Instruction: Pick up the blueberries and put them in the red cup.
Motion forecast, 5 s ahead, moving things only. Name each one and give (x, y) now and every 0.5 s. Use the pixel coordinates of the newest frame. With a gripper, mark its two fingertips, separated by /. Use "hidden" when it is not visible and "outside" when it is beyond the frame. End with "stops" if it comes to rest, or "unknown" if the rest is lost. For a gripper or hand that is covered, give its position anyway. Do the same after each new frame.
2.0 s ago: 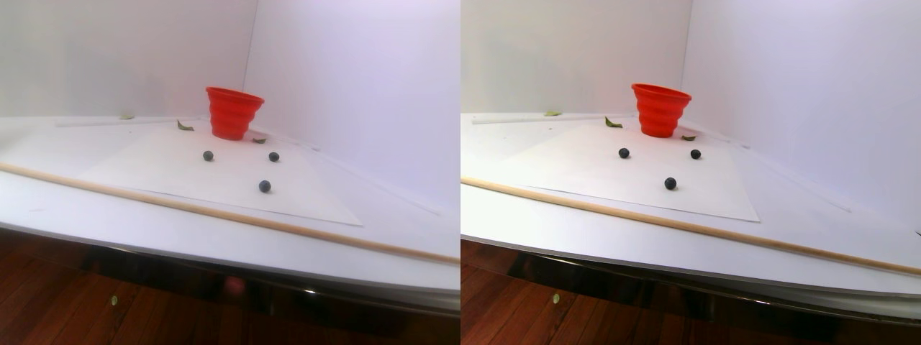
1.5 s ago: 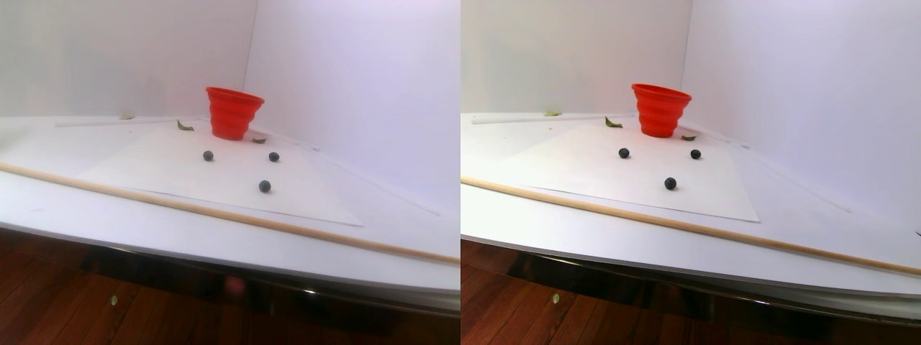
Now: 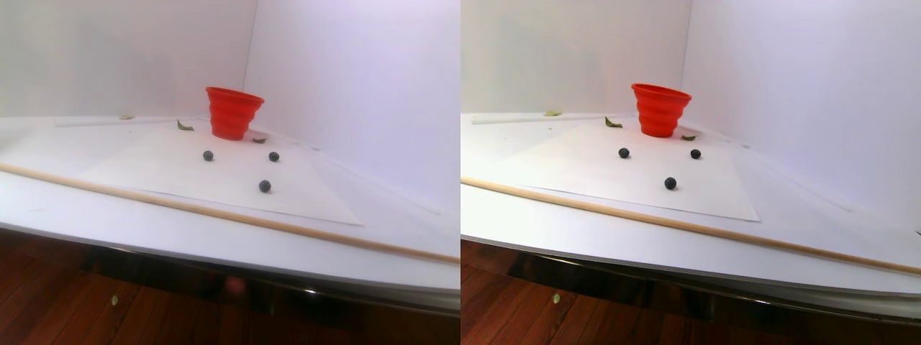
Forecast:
black gripper with pink fingertips: outside outside outside outside outside (207, 46)/(233, 47) (208, 60)/(234, 61) (206, 81)/(232, 83) (202, 101)/(228, 104) (199, 116)/(225, 119) (198, 128)/(224, 131)

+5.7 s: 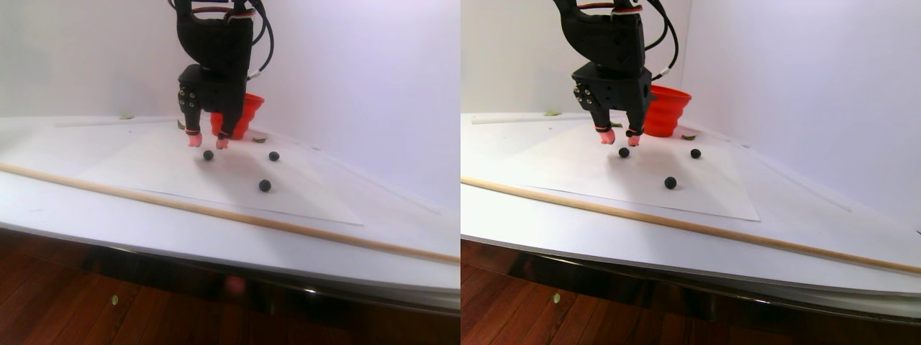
dark blueberry: (209, 155) (209, 155) (209, 155) (209, 155) (209, 155) (208, 155) (208, 146) (209, 128) (209, 114) (211, 89) (213, 72)
black gripper with pink fingertips: (196, 145)/(222, 148) (196, 149)/(221, 152) (197, 154)/(220, 155) (198, 155)/(219, 157) (199, 155)/(218, 157) (199, 155)/(217, 156) (199, 146)/(217, 147) (200, 127)/(217, 128) (200, 114)/(219, 114) (202, 90)/(219, 89) (204, 73)/(220, 72)

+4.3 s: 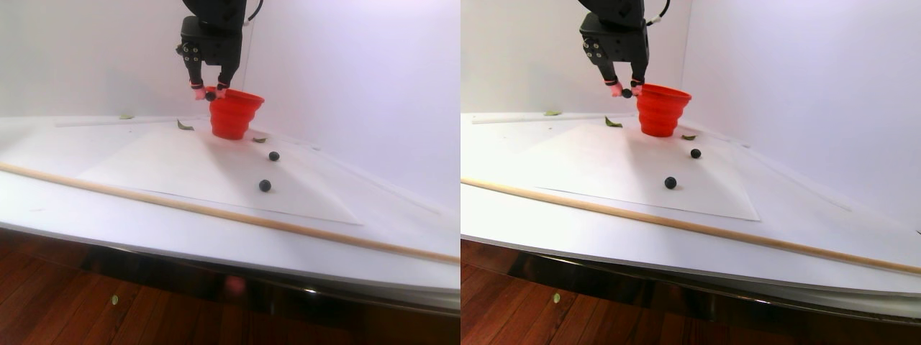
black gripper with pink fingertips: (202, 96)/(219, 96) (204, 80)/(220, 79) (209, 75)/(226, 73) (218, 77)/(236, 76) (224, 78)/(243, 77) (226, 76)/(245, 75) (236, 75)/(254, 74) (244, 75)/(265, 73) (250, 81)/(271, 80) (254, 90)/(276, 90) (258, 99)/(281, 99)

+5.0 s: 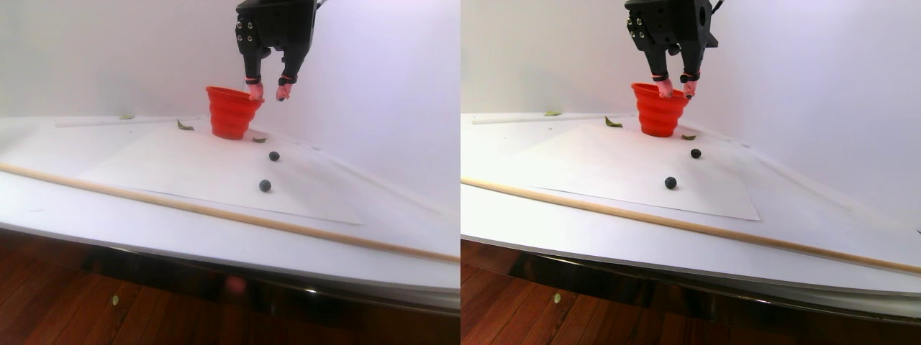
black gripper with pink fingertips: (258, 99)/(281, 99) (259, 101)/(282, 103) (262, 117)/(287, 118) (263, 138)/(289, 141) (263, 156)/(289, 160) (263, 170)/(289, 174) (256, 171)/(283, 175) (253, 175)/(279, 180) (254, 178)/(279, 183) stops

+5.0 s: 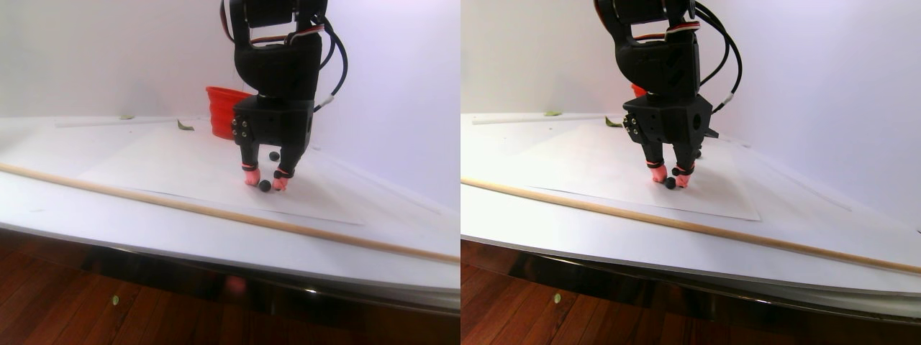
dark blueberry: (265, 185) (266, 186) (266, 187) (266, 188) (257, 172) (248, 157) (239, 141) (233, 122) (227, 103) (222, 86) (223, 72)
black gripper with pink fingertips: (255, 184)/(278, 188) (256, 185)/(278, 190) (257, 187)/(278, 192) (258, 188)/(278, 193) (248, 172)/(268, 175) (239, 157)/(259, 158) (230, 141)/(249, 141) (224, 123)/(243, 122) (218, 104)/(237, 102) (213, 88)/(232, 86) (216, 75)/(232, 71)

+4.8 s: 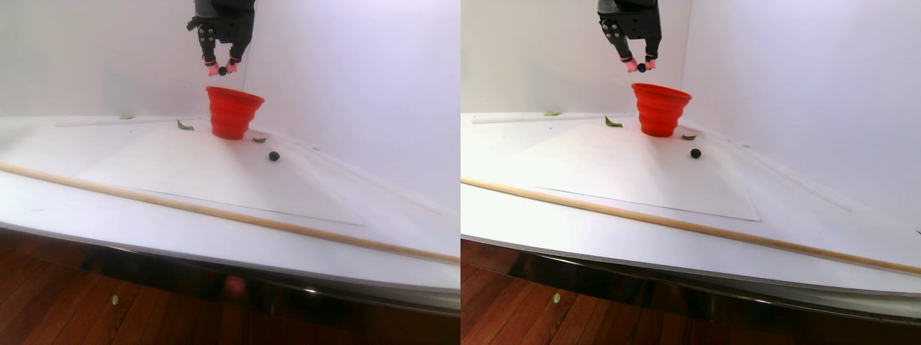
black gripper with pink fingertips: (214, 73)/(230, 69) (219, 78)/(235, 73) (223, 83)/(242, 82) (231, 85)/(251, 84) (242, 85)/(262, 83) (255, 85)/(276, 83) (266, 90)/(288, 90) (273, 101)/(295, 101) (273, 118)/(295, 119) (271, 129)/(294, 131) (269, 136)/(292, 138)

